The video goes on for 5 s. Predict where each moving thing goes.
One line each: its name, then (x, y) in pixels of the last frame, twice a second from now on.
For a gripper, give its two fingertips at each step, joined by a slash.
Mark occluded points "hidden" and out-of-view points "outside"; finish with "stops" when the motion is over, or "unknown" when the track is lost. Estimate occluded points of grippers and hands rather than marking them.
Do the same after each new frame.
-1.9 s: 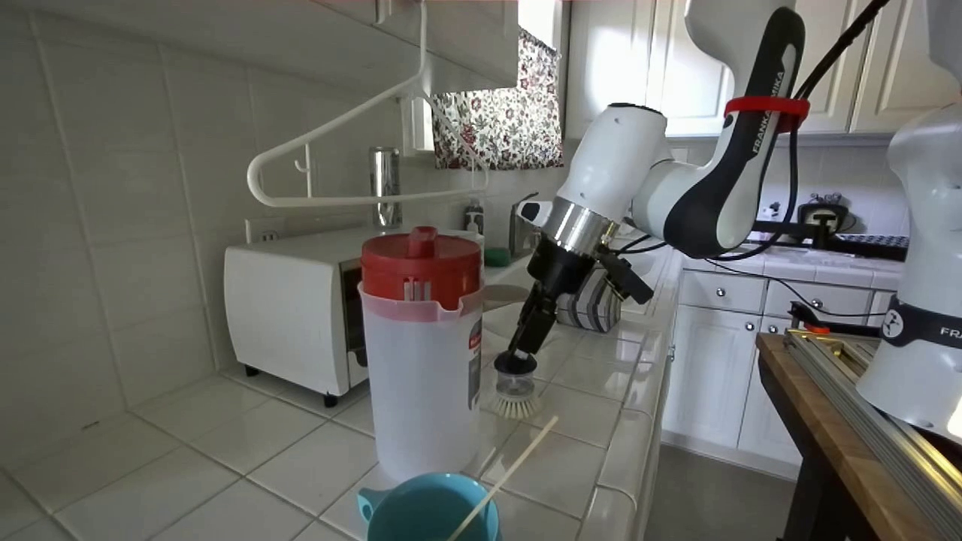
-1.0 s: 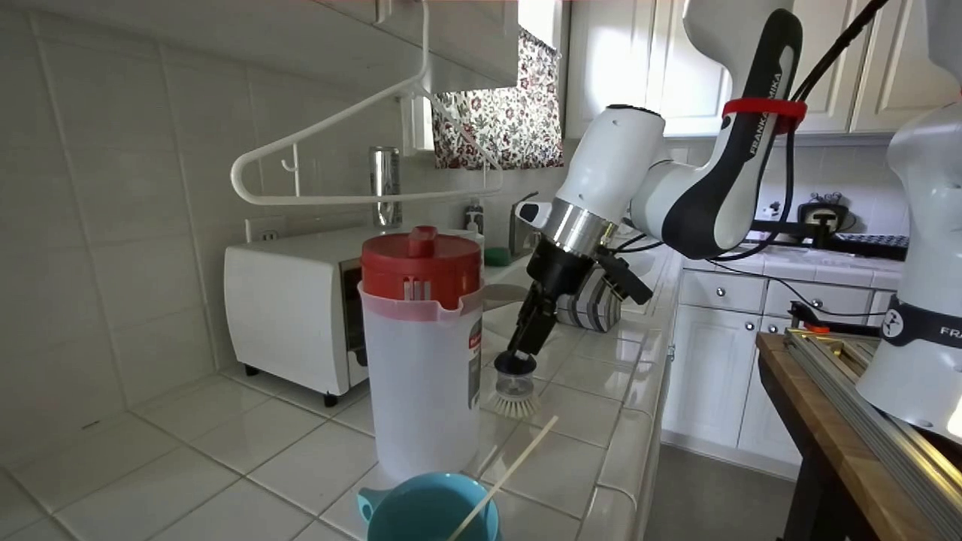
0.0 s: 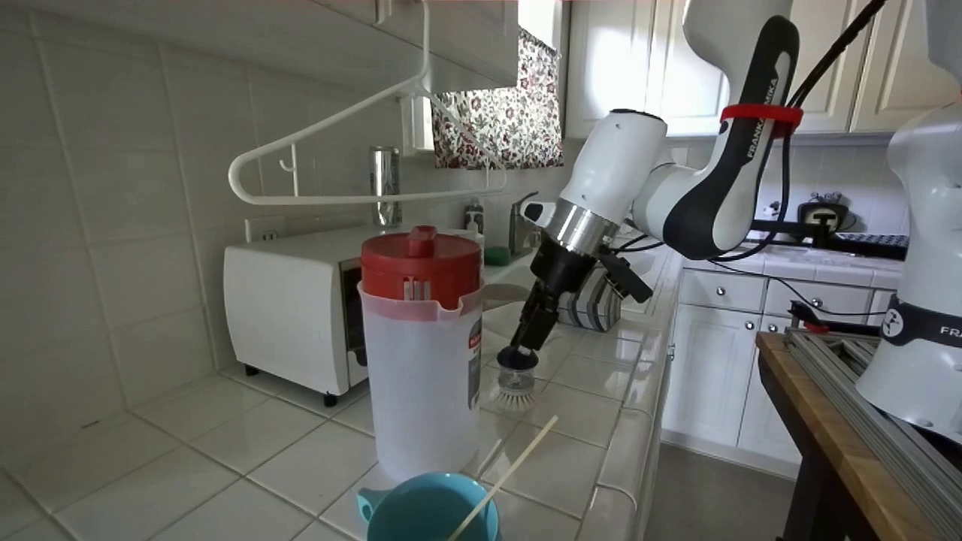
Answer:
dish brush with dark blue top: (516, 377) (523, 375) (531, 372) (537, 370) (541, 370) (544, 365) (544, 368) (544, 368) (541, 376) (549, 379) (553, 379)
gripper: (516, 348)/(515, 365) (526, 347)/(525, 364) (536, 341)/(536, 357) (543, 339)/(542, 355) (541, 344)/(541, 360) (545, 339)/(544, 353) (544, 341)/(542, 355) (544, 340)/(542, 354) (539, 347)/(539, 363) (555, 357)/(558, 382) (570, 322)/(566, 342)

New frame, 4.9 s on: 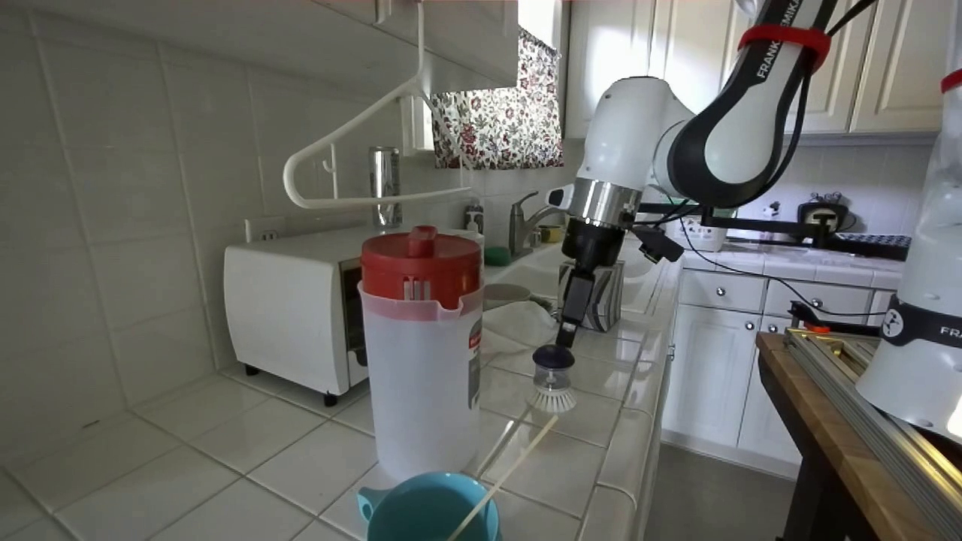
gripper: (566, 325)/(563, 346) (574, 307)/(572, 322) (579, 287)/(584, 300) (577, 284)/(580, 296) (565, 279)/(560, 292) (547, 309)/(542, 328) (533, 299)/(523, 318) (529, 325)/(519, 347) (523, 329)/(514, 346) (514, 337)/(512, 341) (504, 348)/(503, 348)

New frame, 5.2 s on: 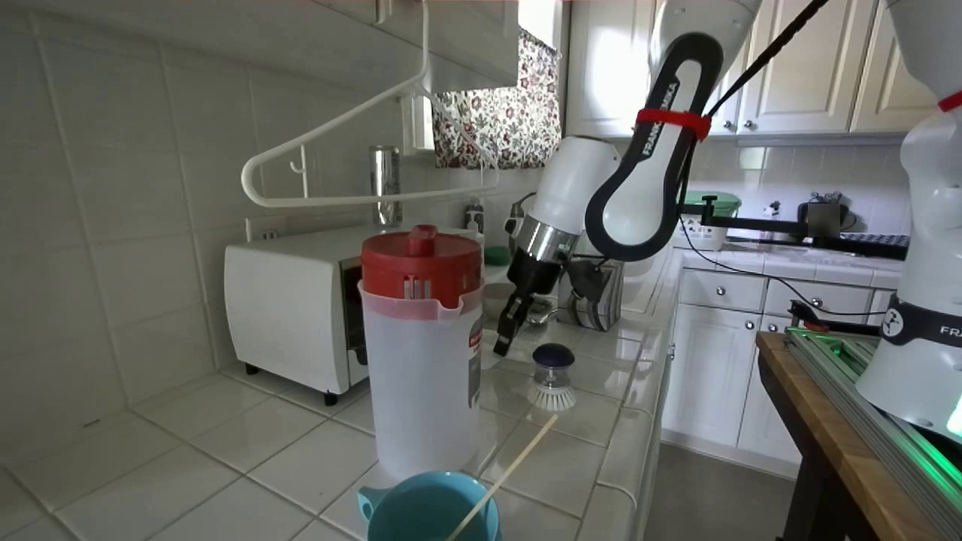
white paper towel: (504, 341) (525, 351) (537, 348) stops
gripper: (500, 353)/(500, 353) (532, 362)/(532, 362) (548, 361)/(547, 362) (551, 357)/(551, 357) (550, 359)/(550, 359) (552, 358)/(552, 358) (553, 357)/(553, 358) (554, 345)/(550, 351) (569, 291)/(553, 302) (575, 289)/(558, 299) (583, 279)/(569, 291)

